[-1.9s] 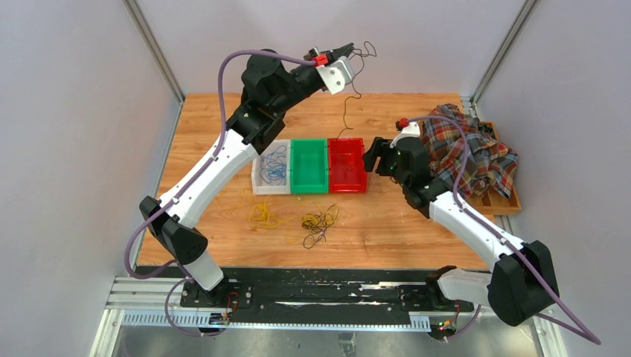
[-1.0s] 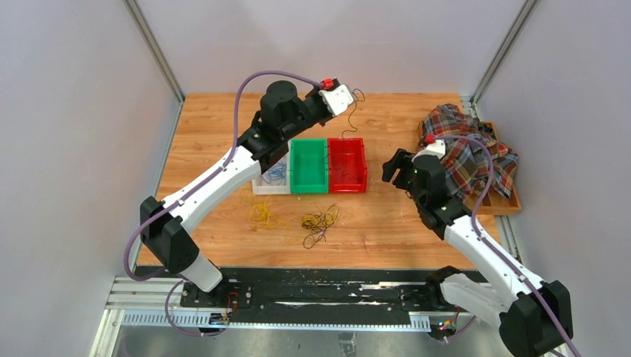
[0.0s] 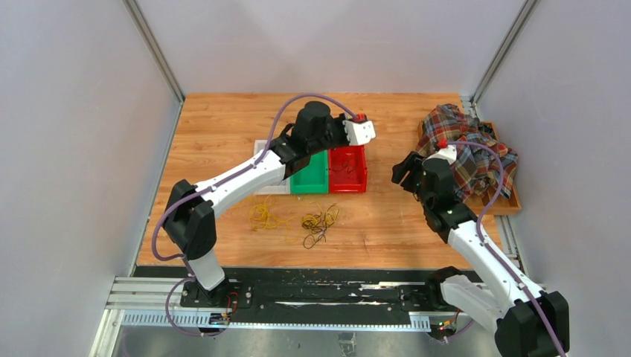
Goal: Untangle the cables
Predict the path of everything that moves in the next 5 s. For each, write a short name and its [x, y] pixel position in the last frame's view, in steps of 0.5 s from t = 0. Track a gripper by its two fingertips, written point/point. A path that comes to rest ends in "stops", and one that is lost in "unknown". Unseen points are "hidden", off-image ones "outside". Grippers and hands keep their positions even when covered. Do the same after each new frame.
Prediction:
thin dark cable: [319, 224] [319, 224] [319, 224] [319, 224] [319, 224] [319, 224] [319, 224] [319, 220] [312, 216] [312, 212] [315, 203]
curled dark cable: [317, 229] [317, 229] [317, 229] [317, 229] [317, 229] [317, 229] [317, 229] [318, 226] [310, 224] [312, 221] [316, 214]
robot's left gripper: [353, 124]/[353, 124] [345, 138]/[345, 138] [346, 149]/[346, 156] [349, 129]/[352, 155] [317, 187]/[315, 210] [321, 223]/[315, 240] [318, 228]/[317, 232] [325, 209]/[325, 209] [315, 197]/[315, 197] [316, 194]/[316, 194] [316, 181]/[316, 181]
robot's right gripper: [396, 166]/[412, 173] [398, 167]/[414, 174] [402, 167]/[417, 174] [401, 169]/[416, 175] [391, 174]/[405, 179] [390, 175]/[400, 179] [389, 174]/[398, 178] [379, 175]/[390, 177] [346, 192]/[357, 180] [307, 212]/[315, 194] [297, 199]/[303, 190]

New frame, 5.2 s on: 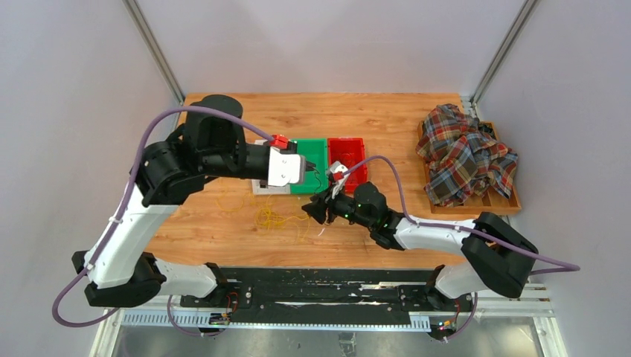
thin dark cable: [317, 200] [313, 177] [285, 135] [277, 147] [288, 149] [287, 139] [260, 107] [253, 108] [293, 148] [323, 158] [345, 158]
curled dark cable: [317, 211] [316, 208] [301, 186] [289, 196] hidden hidden [314, 230] [323, 239] stops
tangled yellow cable: [277, 217] [278, 216] [285, 207] [274, 213] [279, 218] [280, 221] [284, 227] stops
robot's left gripper: [315, 168]/[315, 168] [302, 111]/[302, 111] [249, 21]/[249, 21] [256, 47]/[256, 47] [278, 65]/[278, 65] [274, 56]/[274, 56] [240, 10]/[240, 10] outside [294, 69]/[294, 69] [333, 90]/[333, 90] [354, 103]/[354, 103]
robot's right gripper: [302, 206]/[309, 199] [307, 216]/[317, 207] [311, 219]/[322, 211] [312, 203]/[325, 192] [285, 192]/[293, 176] [280, 192]/[283, 188] [295, 213]/[297, 210] [299, 213]/[308, 206] [287, 174]/[298, 164] [351, 169]/[366, 169] [389, 163]/[404, 166]

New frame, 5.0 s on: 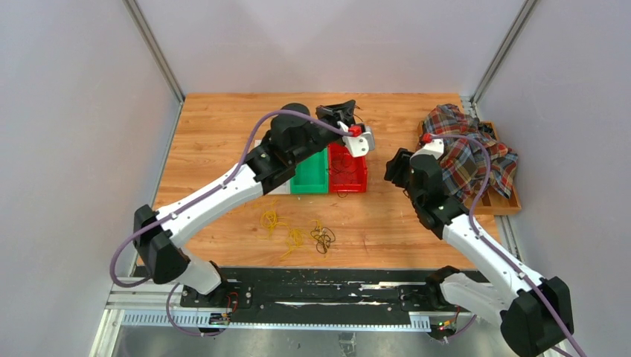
thin dark cable: [345, 158] [345, 159] [345, 163] [344, 170] stops
robot's left gripper: [354, 103]/[354, 103] [358, 84]/[358, 84] [355, 111]/[355, 111] [353, 146]/[353, 146] [342, 165]/[342, 165] [347, 145]/[347, 160] [338, 139]/[338, 166] [301, 208]/[297, 231] [282, 225]/[279, 246] [273, 229]/[273, 229] [264, 229]/[264, 229]
robot's right gripper: [389, 163]/[404, 166] [389, 169]/[403, 173] [391, 170]/[405, 174] [395, 171]/[409, 175] [398, 171]/[411, 175] [397, 172]/[410, 176] [390, 171]/[405, 174] [351, 197]/[363, 195] [326, 241]/[336, 237] [335, 229]/[335, 229] [331, 224]/[341, 220]

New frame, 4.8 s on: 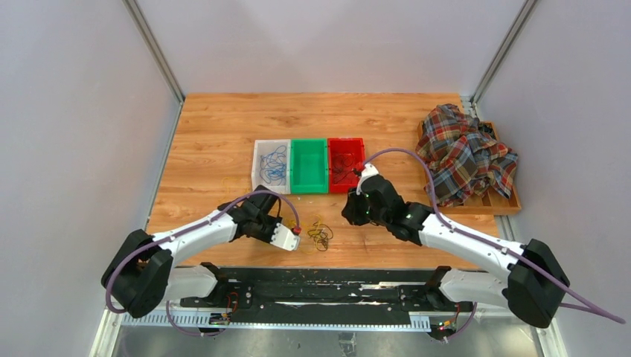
curled dark cable: [321, 236] [321, 236] [322, 234] [351, 219] [350, 222] [334, 212] [334, 209] [344, 215] [367, 217] [399, 183] [378, 158]
tangled yellow cable: [290, 227] [288, 225] [287, 222] [298, 217] [306, 219] [308, 218] [310, 214] [302, 216] [279, 220] [269, 223] [278, 225]
robot's left gripper: [266, 228]/[266, 228] [263, 229]/[263, 229] [258, 231]/[258, 231] [257, 230]/[257, 230] [266, 213]/[263, 223] [299, 217]/[295, 241] [319, 206]/[318, 224] [300, 215]/[300, 215] [268, 236]/[268, 236] [259, 245]/[259, 245] [271, 231]/[271, 231]
robot's right gripper: [342, 213]/[346, 212] [318, 238]/[325, 233] [327, 233]/[327, 233] [357, 217]/[357, 217] [359, 220]/[359, 220] [339, 209]/[339, 208] [338, 209]/[339, 209] [356, 214]/[356, 214] [378, 215]/[379, 214] [411, 185]/[412, 185] [385, 161]/[386, 161]

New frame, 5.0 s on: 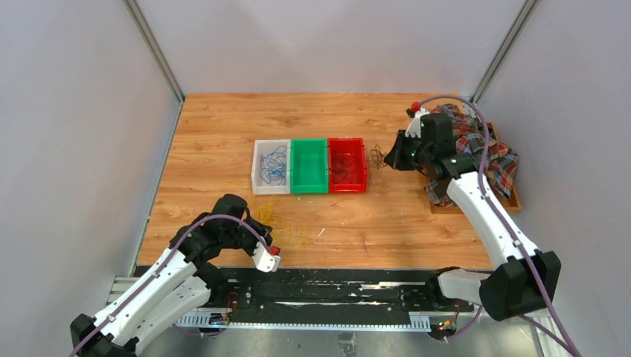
curled dark cable: [378, 158] [352, 158] [346, 166] [346, 166] [346, 166] [346, 166] [346, 166] [346, 166] hidden hidden hidden
tangled yellow cable: [278, 225] [280, 224] [281, 223] [282, 220] [283, 218] [283, 219] [287, 220] [298, 216] [295, 211] [289, 215] [292, 210]
robot's left gripper: [271, 231]/[271, 231] [274, 231]/[274, 231] [275, 232]/[275, 232] [279, 225]/[279, 225] [278, 227]/[278, 227] [278, 228]/[278, 228] [277, 226]/[277, 227] [274, 204]/[274, 219] [288, 186]/[291, 216] [297, 187]/[299, 198] [298, 165]/[298, 165]
robot's right gripper: [384, 160]/[385, 160] [363, 145]/[363, 145] [353, 145]/[366, 143] [317, 200]/[326, 188] [305, 228]/[309, 209] [298, 225]/[300, 209] [295, 218]/[296, 217] [338, 188]/[338, 188] [313, 185]/[314, 184] [293, 171]/[294, 170] [298, 182]/[312, 160]

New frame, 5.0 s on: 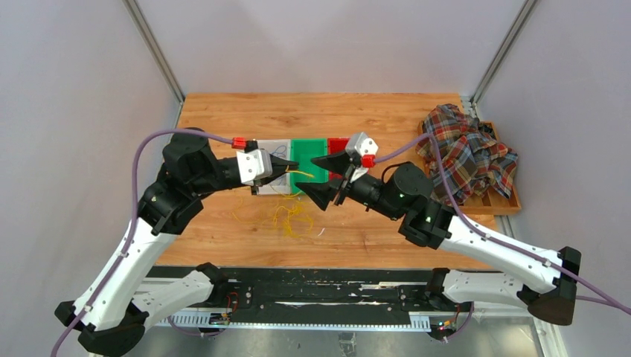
tangled yellow cable: [292, 210] [285, 201] [282, 201] [293, 193] [295, 198] [288, 193] [299, 190] [299, 193] [292, 200] [280, 202] [279, 203]
robot's left gripper: [299, 166]/[299, 166] [294, 149]/[294, 149] [289, 140]/[289, 140] [279, 129]/[279, 129] [276, 127]/[276, 127] [275, 127]/[275, 127] [265, 118]/[265, 118] [275, 119]/[275, 119] [281, 127]/[281, 127] [280, 132]/[280, 132] [283, 135]/[283, 135]
robot's right gripper: [296, 181]/[309, 160] [293, 193]/[306, 169] [265, 190]/[269, 181] [283, 205]/[291, 191] [303, 192]/[309, 182] [295, 188]/[296, 187] [322, 189]/[322, 188] [300, 193]/[303, 189] [291, 188]/[296, 179] [284, 195]/[288, 187] [262, 201]/[266, 192]

